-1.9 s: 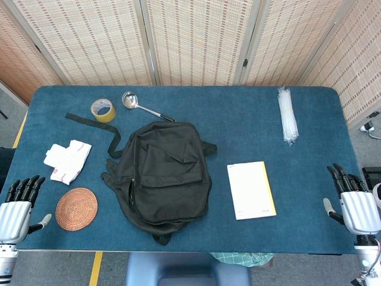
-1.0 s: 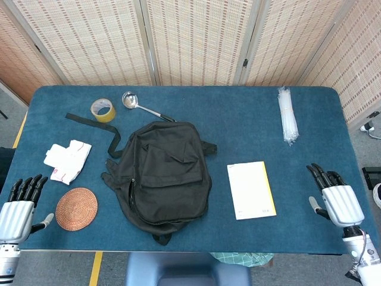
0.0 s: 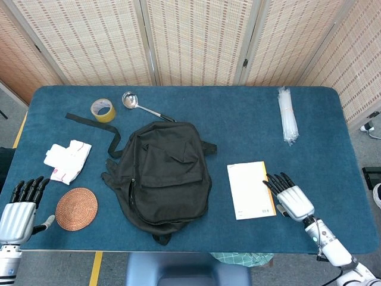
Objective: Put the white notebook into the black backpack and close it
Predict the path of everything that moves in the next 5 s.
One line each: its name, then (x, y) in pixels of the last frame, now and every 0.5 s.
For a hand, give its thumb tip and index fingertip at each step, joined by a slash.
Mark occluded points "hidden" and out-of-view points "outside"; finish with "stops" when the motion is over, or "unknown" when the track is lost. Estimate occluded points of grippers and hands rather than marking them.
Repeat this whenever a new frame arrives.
white notebook with yellow spine: (251, 190) (249, 189) (246, 187) (240, 183) (233, 178) (225, 170) (220, 167) (219, 166) (219, 165) (218, 164) (230, 160)
left robot hand: (54, 216)/(49, 179) (54, 216)/(50, 179) (55, 217)/(51, 180) (55, 217)/(51, 180) (55, 216)/(51, 179) (55, 216)/(51, 179) (54, 216)/(50, 179) (55, 215)/(51, 179) (55, 215)/(52, 179) (55, 216)/(51, 179) (64, 211)/(62, 175)
right robot hand: (277, 205)/(263, 181) (271, 203)/(258, 183) (267, 203)/(253, 183) (259, 200)/(246, 180) (248, 195)/(236, 176) (238, 188)/(224, 169) (230, 185)/(214, 166) (227, 185)/(216, 171) (226, 184)/(219, 176) (226, 183)/(223, 177) (238, 175)/(236, 170)

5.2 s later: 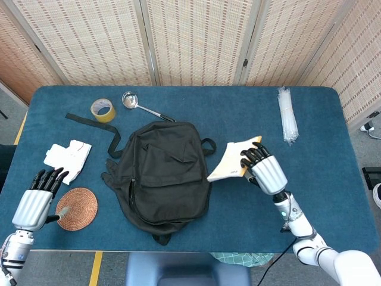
white notebook with yellow spine: (236, 159) (268, 144) (280, 146) (282, 146) (283, 146) (284, 147) (285, 147) (286, 147) (285, 148) (286, 148) (265, 157)
left robot hand: (69, 208)/(68, 172) (102, 207)/(114, 175) (133, 219)/(151, 194) (147, 221)/(163, 197) (154, 217)/(165, 193) (156, 214)/(166, 190) (158, 212)/(166, 189) (159, 209)/(165, 189) (156, 203)/(161, 184) (152, 192)/(156, 173) (150, 167)/(150, 149)
right robot hand: (243, 171)/(242, 166) (282, 165)/(280, 157) (294, 166)/(292, 159) (295, 166)/(294, 159) (296, 166)/(295, 159) (297, 167)/(296, 159) (298, 167)/(297, 160) (299, 167)/(298, 160) (299, 168)/(298, 160) (300, 169)/(299, 161) (286, 179)/(284, 171)

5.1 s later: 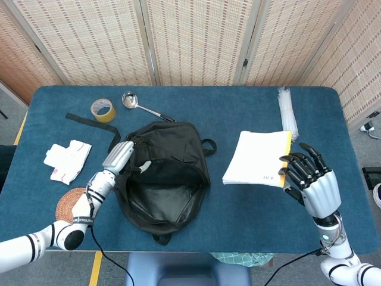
white notebook with yellow spine: (260, 159) (223, 177) (183, 194) (160, 200) (153, 201) (158, 197) (158, 189) (157, 185) (158, 185) stops
left robot hand: (150, 161)/(149, 143) (152, 138)/(150, 122) (152, 130)/(150, 116) (150, 130)/(148, 117) (148, 131)/(147, 118) (146, 132)/(145, 119) (145, 132)/(144, 119) (144, 132)/(143, 120) (142, 132)/(141, 120) (142, 138)/(141, 125) (133, 148)/(133, 128)
right robot hand: (282, 182)/(280, 173) (247, 198)/(243, 190) (205, 206)/(200, 200) (179, 209)/(172, 204) (169, 210)/(162, 205) (175, 206)/(169, 199) (172, 195)/(165, 186) (168, 190)/(159, 176) (174, 189)/(161, 168) (195, 188)/(187, 169) (238, 186)/(231, 161)

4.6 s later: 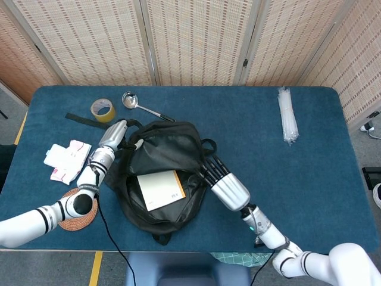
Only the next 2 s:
left robot hand: (142, 140)/(142, 126) (131, 150)/(131, 128) (108, 160)/(110, 133) (70, 174)/(73, 148) (53, 185)/(49, 161)
right robot hand: (202, 188)/(196, 170) (247, 185)/(240, 159) (282, 184)/(278, 152) (307, 189)/(311, 156) (326, 196)/(335, 161)

